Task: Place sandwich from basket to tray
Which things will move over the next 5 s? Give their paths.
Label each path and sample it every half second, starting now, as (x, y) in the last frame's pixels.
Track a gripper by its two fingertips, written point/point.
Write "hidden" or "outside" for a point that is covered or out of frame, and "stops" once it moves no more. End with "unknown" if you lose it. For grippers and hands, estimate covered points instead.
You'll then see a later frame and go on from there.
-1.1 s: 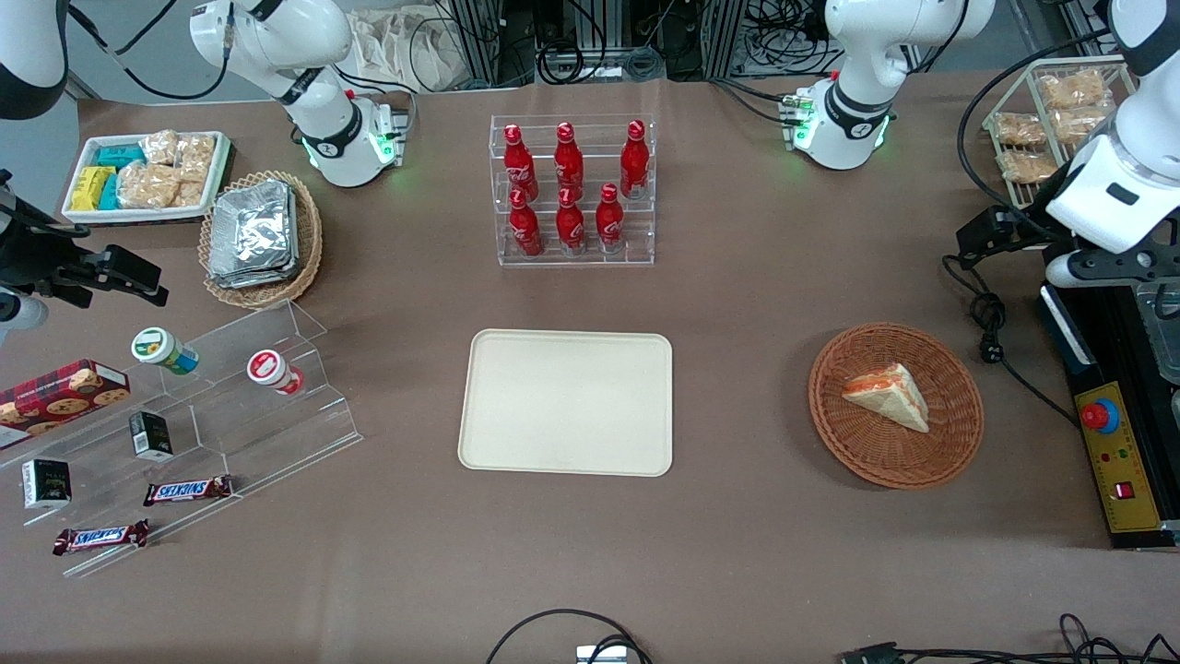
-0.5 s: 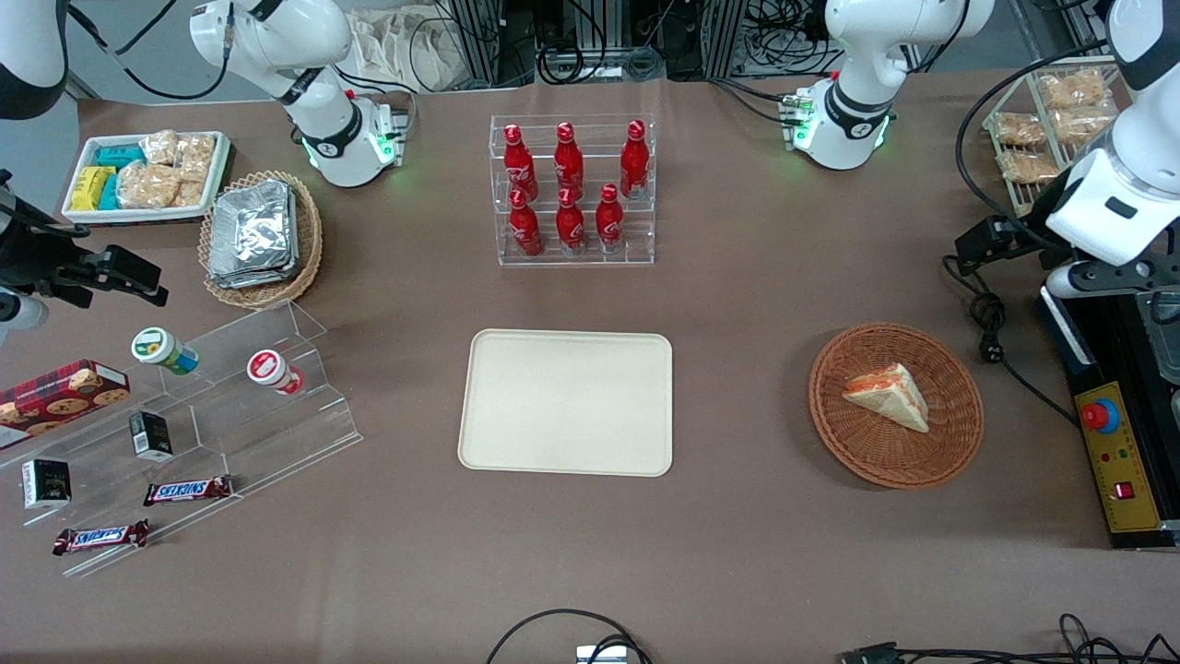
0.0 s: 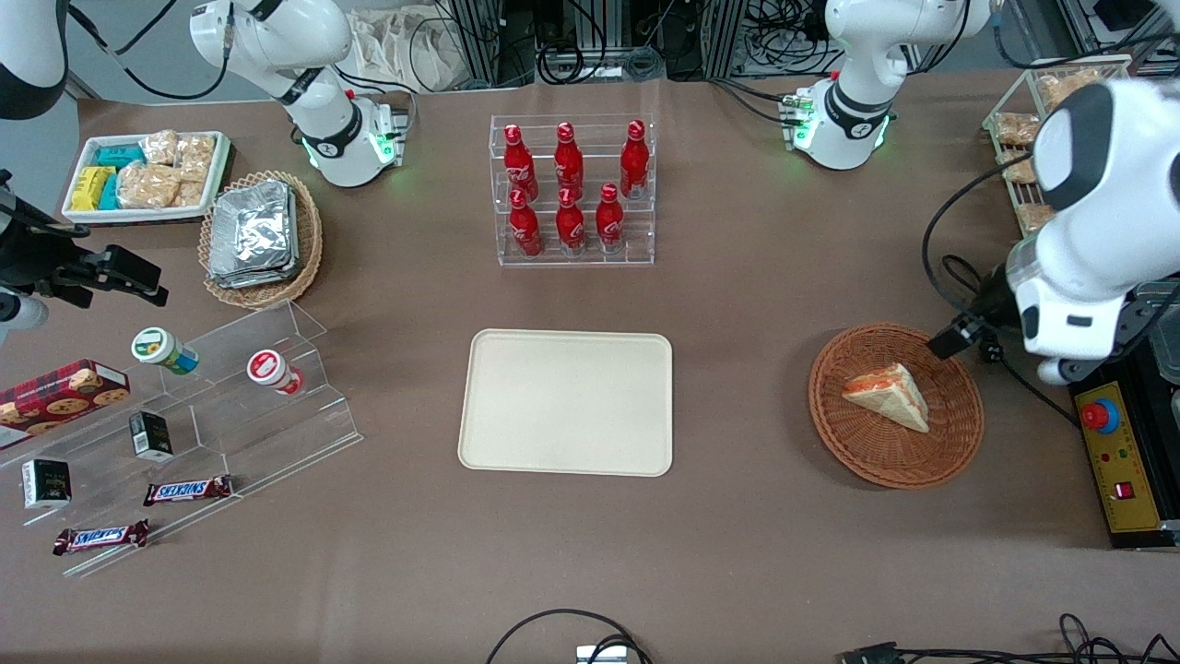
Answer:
triangular sandwich: (891, 397) (891, 397) (891, 397) (889, 400) (903, 389) (854, 383) (771, 384) (690, 388) (645, 412) (638, 423) (645, 426)
gripper: (934, 346)/(982, 307) (908, 388)/(936, 347) (882, 406)/(905, 367) (880, 404)/(893, 382) (894, 383)/(904, 374) (930, 343)/(943, 339) (820, 312)/(835, 311) (679, 344)/(692, 345) (640, 380)/(651, 382) (636, 386)/(644, 388) (626, 392)/(656, 397)

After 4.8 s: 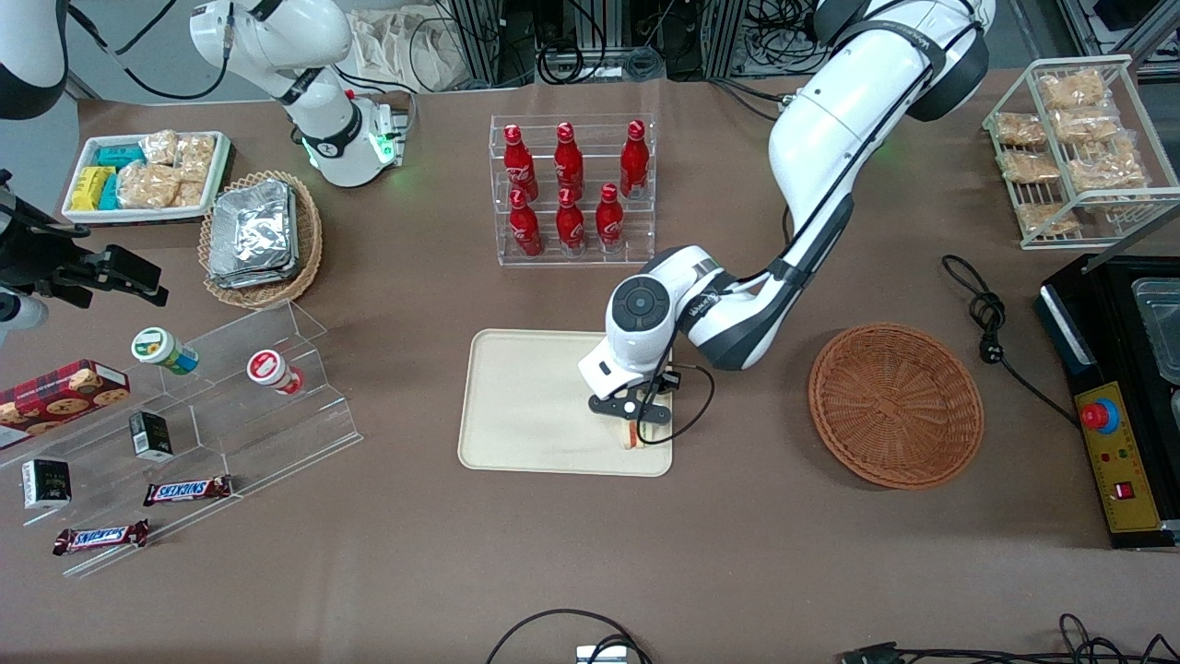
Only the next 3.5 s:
gripper: (632, 390)/(645, 393) (615, 393)/(663, 396) (614, 397)/(664, 396) (615, 398)/(665, 396) (620, 396)/(671, 393) (674, 397)/(732, 391) (858, 366)/(928, 362) (940, 316)/(1017, 314)

